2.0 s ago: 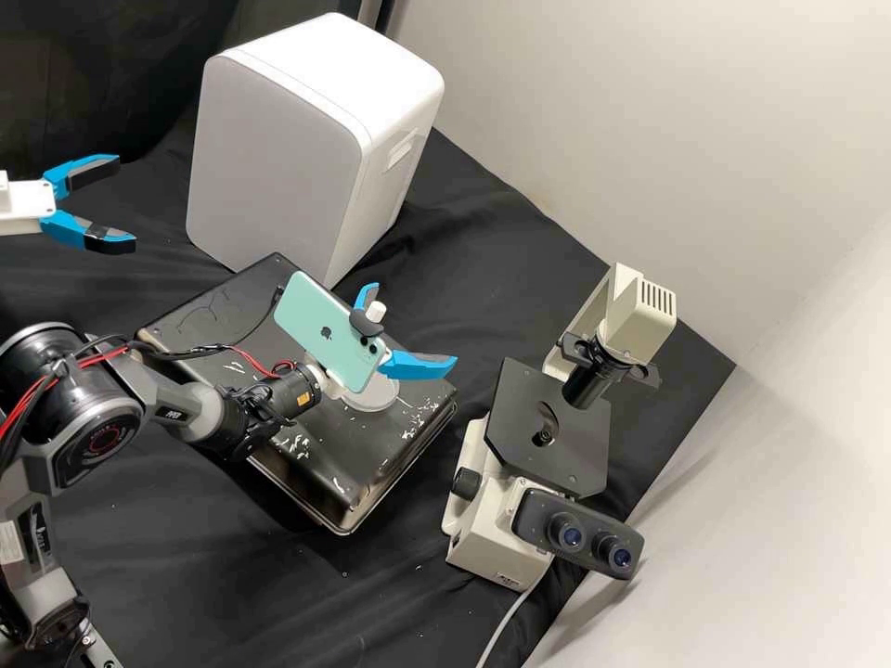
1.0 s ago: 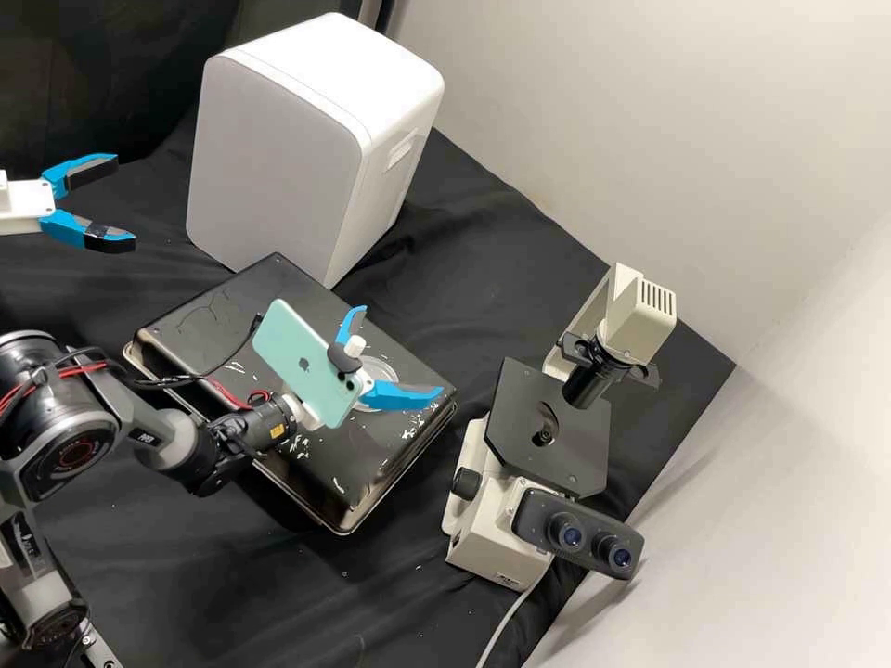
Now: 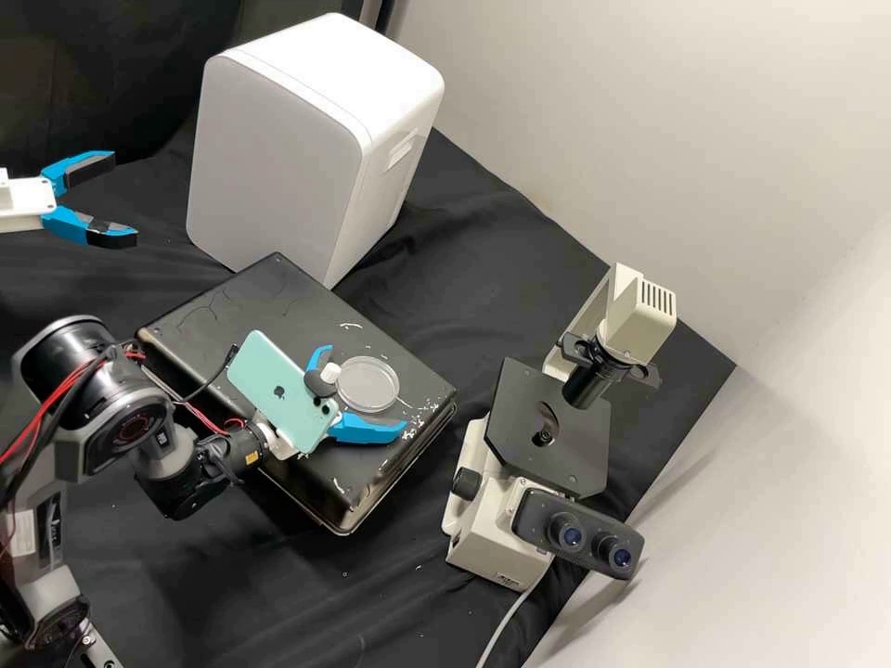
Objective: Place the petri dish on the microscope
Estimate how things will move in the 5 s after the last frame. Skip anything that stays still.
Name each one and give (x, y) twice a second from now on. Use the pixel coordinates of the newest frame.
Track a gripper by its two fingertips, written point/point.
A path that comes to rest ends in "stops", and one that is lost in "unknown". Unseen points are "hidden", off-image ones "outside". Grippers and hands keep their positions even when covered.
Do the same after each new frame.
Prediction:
clear petri dish: (369, 383) (369, 383) (369, 383) (371, 385) (373, 386) (373, 386) (379, 384) (388, 379) (390, 374) (378, 384) (374, 388)
right gripper: (333, 347)/(408, 424) (341, 342)/(416, 419) (346, 341)/(418, 415) (354, 344)/(415, 407) (359, 346)/(413, 403) (362, 347)/(413, 403) (368, 343)/(421, 402) (378, 336)/(432, 400) (382, 330)/(436, 396) (369, 342)/(421, 405) (363, 347)/(414, 408)

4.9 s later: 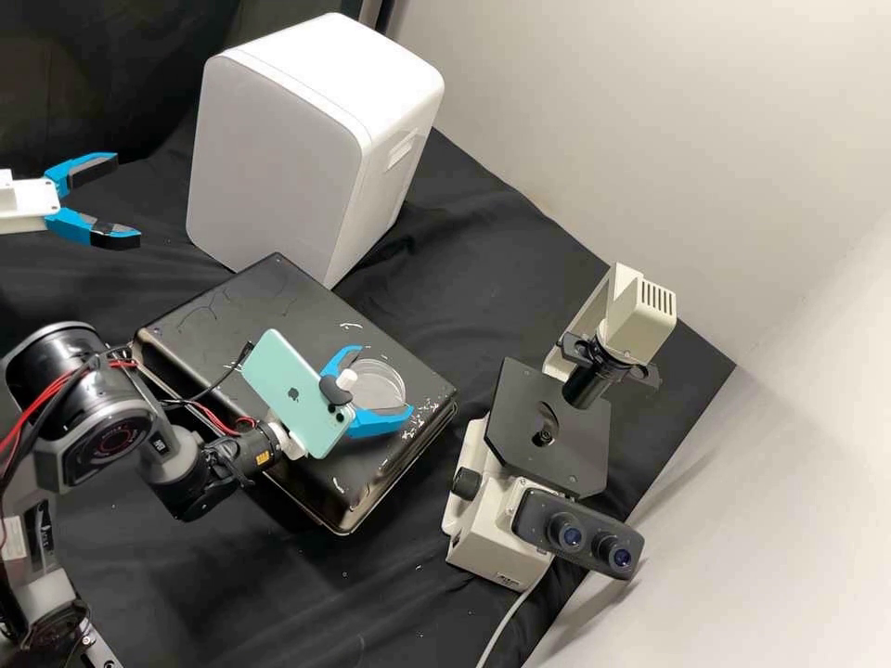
right gripper: (362, 347)/(414, 408) (366, 347)/(416, 409) (371, 348)/(420, 409) (374, 348)/(423, 409) (369, 348)/(423, 410) (364, 347)/(424, 416) (358, 345)/(424, 423) stops

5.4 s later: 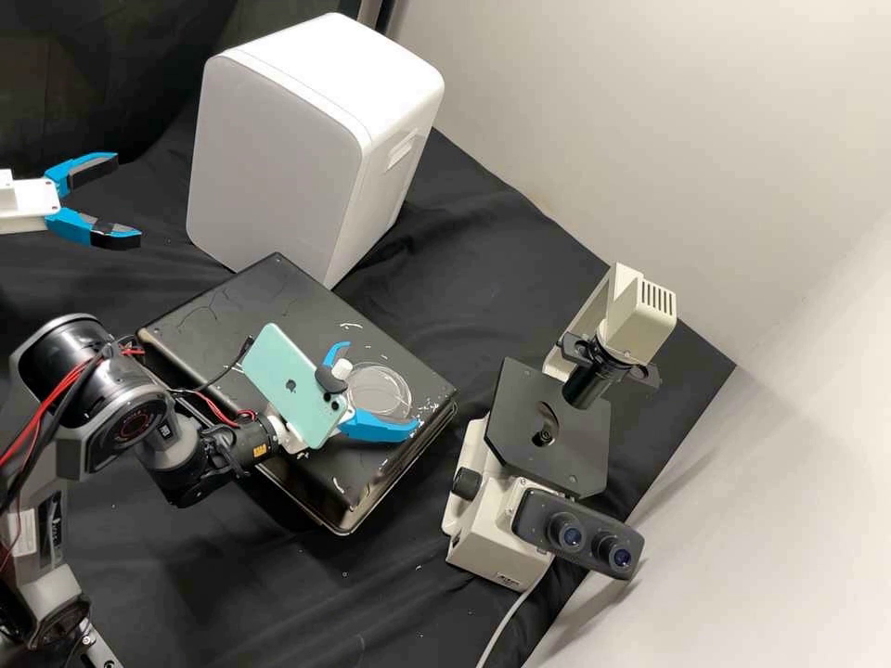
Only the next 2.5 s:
right gripper: (349, 344)/(422, 423) (356, 348)/(425, 430) (362, 351)/(428, 437) (367, 354)/(429, 439) stops

